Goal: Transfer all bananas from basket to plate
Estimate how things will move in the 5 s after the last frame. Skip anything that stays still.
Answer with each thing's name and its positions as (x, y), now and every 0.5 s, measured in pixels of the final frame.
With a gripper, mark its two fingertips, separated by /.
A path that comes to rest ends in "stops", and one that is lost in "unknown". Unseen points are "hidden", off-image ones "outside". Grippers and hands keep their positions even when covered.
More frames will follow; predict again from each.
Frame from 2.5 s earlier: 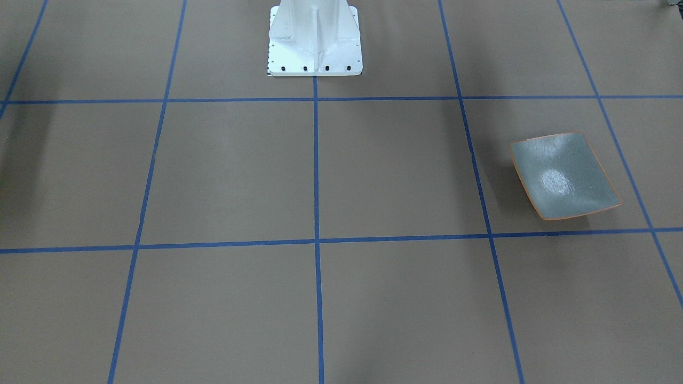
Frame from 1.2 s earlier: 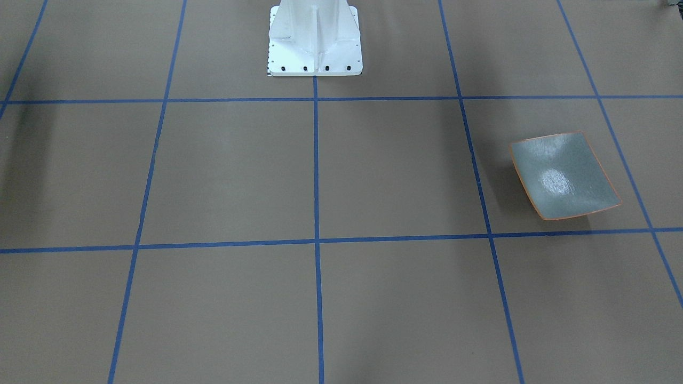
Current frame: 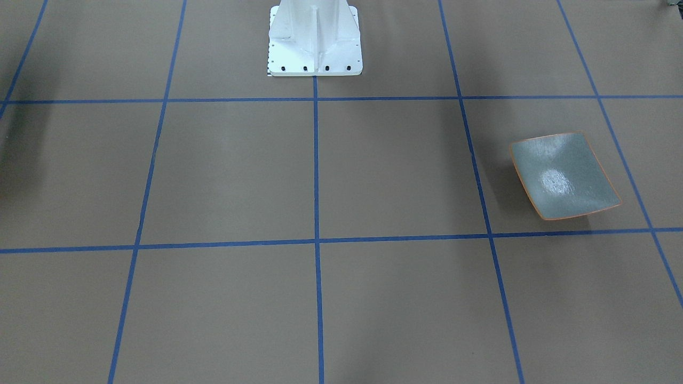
yellow banana: hidden hidden hidden hidden hidden hidden hidden (92, 197) (175, 177) (257, 157) (315, 135)
robot's left gripper: outside outside outside outside outside outside outside (663, 154)/(619, 129) (531, 134)/(494, 103) (439, 107)/(403, 72) (398, 90)/(363, 52)
robot's right gripper: outside outside outside outside outside outside outside (116, 199)/(92, 199) (216, 181)/(194, 180) (296, 146)/(274, 153) (334, 114)/(314, 126)

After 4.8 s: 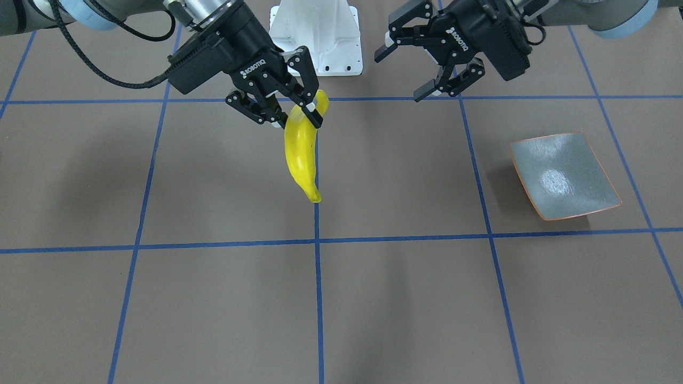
yellow banana: (303, 146) (330, 120) (338, 111) (342, 104) (343, 98) (347, 97) (350, 97) (413, 109) (500, 127) (552, 142) (579, 163)
robot's left gripper: (412, 96)/(376, 59) (387, 84)/(353, 46) (376, 78)/(343, 37) (374, 79)/(341, 37) (361, 70)/(339, 41) (352, 61)/(339, 44) (358, 66)/(346, 50) (411, 79)/(400, 67) (491, 102)/(480, 94) (551, 122)/(538, 117) (572, 146)/(558, 143)
robot's right gripper: (320, 128)/(299, 139) (345, 102)/(325, 115) (352, 96)/(334, 107) (356, 88)/(337, 100) (357, 81)/(339, 94) (357, 82)/(338, 95) (357, 65)/(316, 96) (264, 127)/(220, 146) (144, 180)/(92, 190) (49, 193)/outside outside

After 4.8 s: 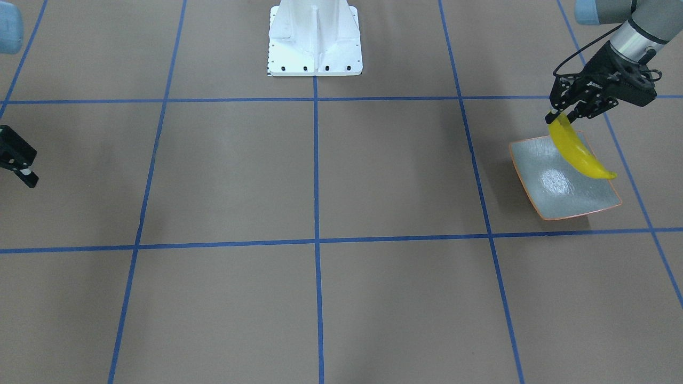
yellow banana: (577, 150) (582, 180) (567, 180) (561, 181) (569, 183) (570, 183) (562, 180) stops
robot's left gripper: (569, 134)/(555, 130) (570, 162)/(556, 158) (580, 166)/(551, 156) (600, 163)/(563, 148) stops
robot's right gripper: (4, 187)/outside outside outside outside outside outside outside outside stops

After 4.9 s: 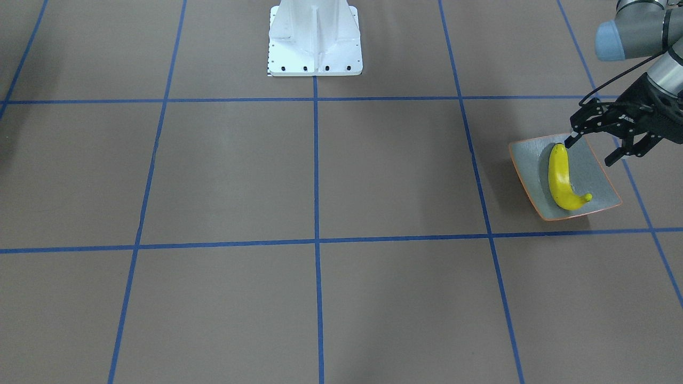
robot's left gripper: (604, 163)/(567, 146) (605, 163)/(568, 147) (605, 164)/(568, 147) (605, 164)/(568, 148) (605, 165)/(568, 149) (605, 165)/(568, 149) (604, 166)/(567, 150) (603, 167)/(566, 151) (590, 174)/(552, 157) (545, 175)/(506, 153) (466, 147)/(429, 115)
robot's right gripper: outside outside outside outside outside outside outside outside outside (21, 184)/(1, 186) (169, 154)/(154, 157)

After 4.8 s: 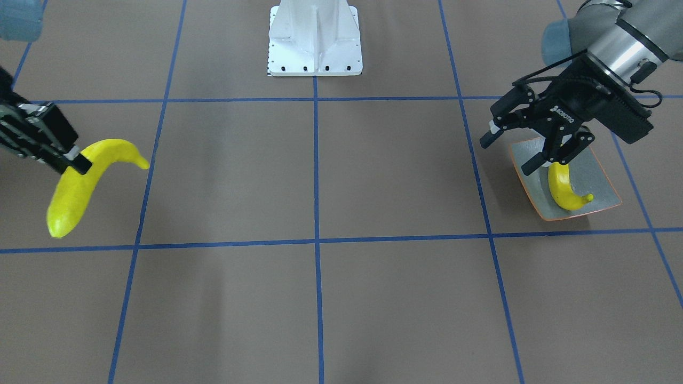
thicker yellow banana: (85, 181) (160, 152) (234, 122) (292, 98) (306, 87) (318, 79) (323, 74) (328, 76) (334, 81) (385, 100) (447, 122)
robot's left gripper: (504, 164)/(466, 136) (424, 128)/(389, 91) (376, 101)/(347, 57) (347, 79)/(324, 32) (338, 69)/(317, 22) (337, 66)/(316, 20) (333, 64)/(315, 25) (325, 56)/(316, 36) (330, 61)/(321, 42) (379, 92)/(369, 77) (454, 119)/(442, 108)
robot's right gripper: (108, 168)/(93, 171) (235, 133)/(221, 139) (280, 101)/(265, 109) (300, 81)/(285, 90) (312, 73)/(297, 83) (320, 68)/(305, 78) (324, 61)/(309, 71) (326, 60)/(311, 70) (321, 51)/(286, 77) (253, 113)/(215, 131) (184, 173)/(141, 181)

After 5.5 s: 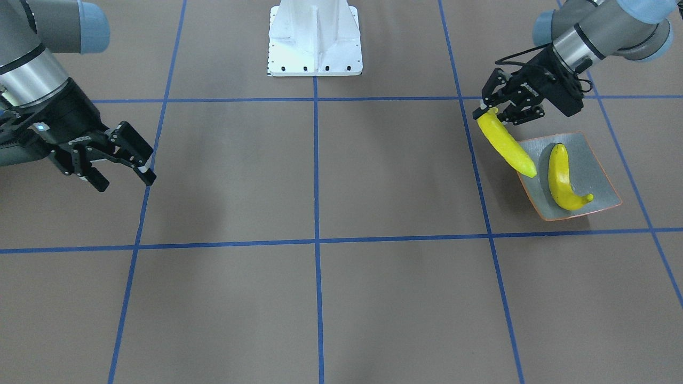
thicker yellow banana: (505, 143) (537, 157) (568, 171) (565, 175) (554, 176) stops
robot's left gripper: (510, 135)/(497, 126) (545, 154)/(530, 148) (564, 161)/(548, 155) (572, 163)/(539, 151) (572, 161)/(533, 146) (579, 160)/(538, 145) stops
robot's right gripper: (121, 196)/(73, 202) (62, 201)/(10, 208) (54, 201)/(1, 207) (54, 201)/(1, 208) (44, 200)/outside outside outside outside outside outside outside

